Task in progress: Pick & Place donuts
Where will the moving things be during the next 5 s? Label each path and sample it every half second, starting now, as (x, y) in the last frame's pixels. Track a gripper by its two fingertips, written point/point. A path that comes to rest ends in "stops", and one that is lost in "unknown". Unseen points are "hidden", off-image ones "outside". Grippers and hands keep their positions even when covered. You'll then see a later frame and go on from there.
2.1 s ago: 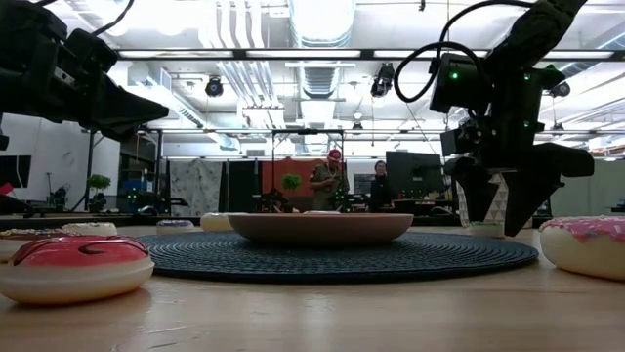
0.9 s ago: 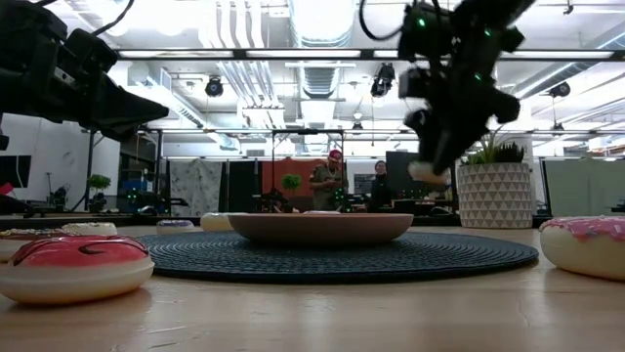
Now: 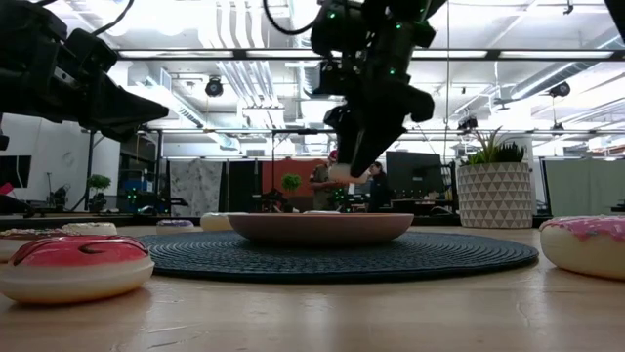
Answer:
small white donut: (348, 174) (327, 201) (320, 207) (318, 207) (323, 214) (324, 217) (325, 219) hidden hidden hidden hidden
robot's right gripper: (355, 174)/(341, 174) (334, 202)/(321, 200) (328, 209)/(315, 206) (325, 208)/(313, 206) (329, 216)/(317, 213) (331, 220)/(319, 216) (332, 221)/(319, 217) (340, 198)/(324, 196) (385, 131)/(365, 139) (463, 117)/(438, 132) (567, 116)/(513, 133)

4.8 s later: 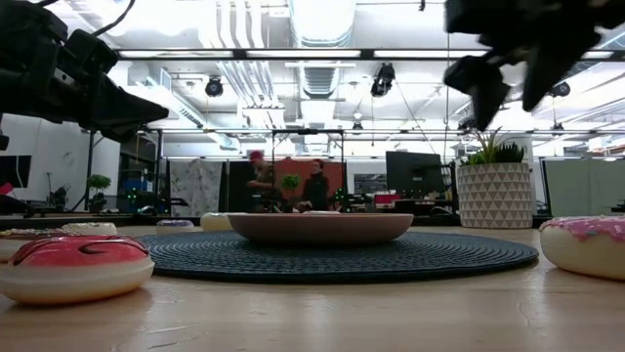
small red-iced donut: hidden hidden hidden hidden hidden hidden hidden hidden hidden (449, 151) (415, 176)
robot's right gripper: (523, 112)/(482, 129) (607, 127)/(536, 143) (618, 161)/(544, 171) outside/(550, 203) outside/(561, 226) outside/(560, 239) outside/(563, 245) (621, 242)/(562, 237) (526, 171)/(488, 176) (439, 142)/(416, 147) (383, 169)/(364, 169)

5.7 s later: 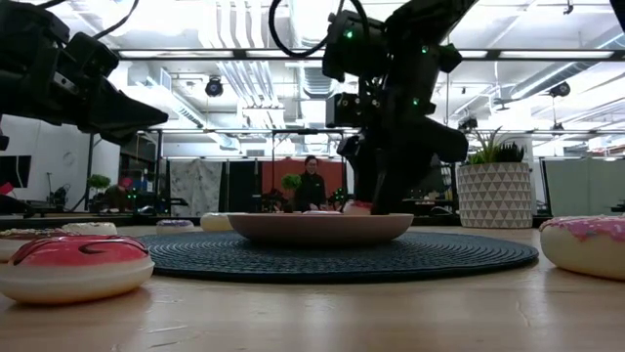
robot's right gripper: (374, 218)/(358, 214) (379, 223)/(363, 219) (380, 226)/(364, 221) (382, 227)/(363, 220) (389, 163)/(367, 164) (432, 100)/(398, 110) (539, 95)/(469, 110) (599, 84)/(506, 112) outside/(571, 142) outside/(553, 180) outside/(532, 205)

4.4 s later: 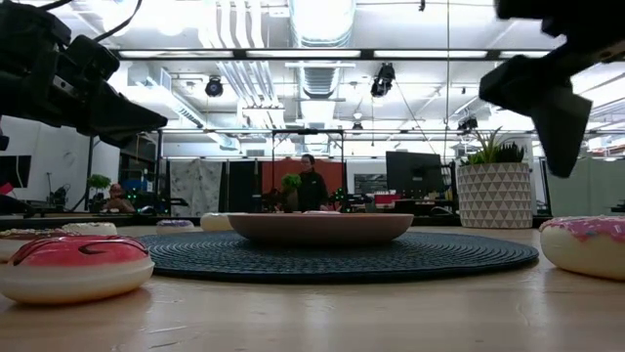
robot's right gripper: outside/(561, 174) (623, 192)/(532, 199) outside/(535, 217) outside/(540, 239) outside/(545, 241) (616, 249)/(554, 242) (585, 189)/(539, 196) (570, 180)/(525, 188) (611, 196)/(527, 203) (615, 215)/(530, 216) outside/(539, 241)

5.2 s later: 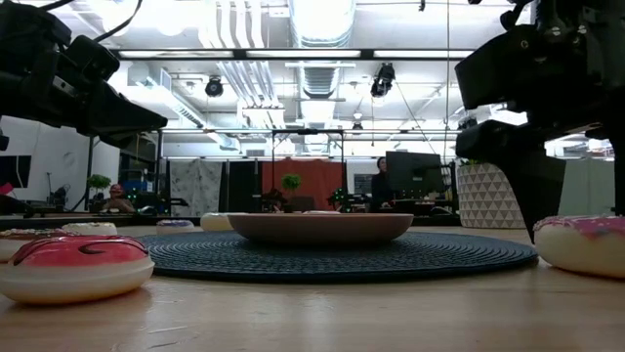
large pink sprinkled donut: (596, 246) (597, 241) (597, 240) (545, 199) (480, 147) (420, 122) (382, 137) (366, 154) (350, 174) (345, 189) (343, 198)
robot's right gripper: outside/(543, 242) (613, 249)/(556, 245) (605, 250)/(562, 247) (592, 220)/(553, 221) (496, 143)/(474, 150) (402, 123)/(393, 128) (377, 142)/(374, 144) (367, 156)/(367, 157) (350, 174)/(352, 174) (336, 191)/(338, 191) (343, 200)/(345, 200)

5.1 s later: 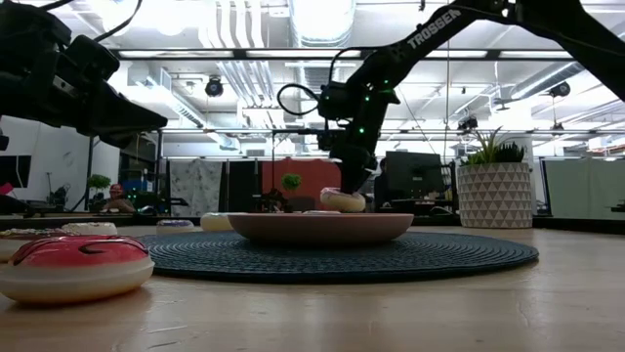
large pink sprinkled donut: (343, 200) (348, 206) (344, 206) (343, 209) stops
robot's right gripper: (343, 201)/(346, 200) (349, 209)/(351, 208) (345, 207)/(347, 206) (344, 207)/(346, 206) (343, 208)/(347, 207) (343, 206)/(346, 205) (344, 168)/(347, 168) (353, 157)/(354, 158) (368, 150)/(366, 153) (385, 130)/(382, 136) (416, 122)/(410, 129)

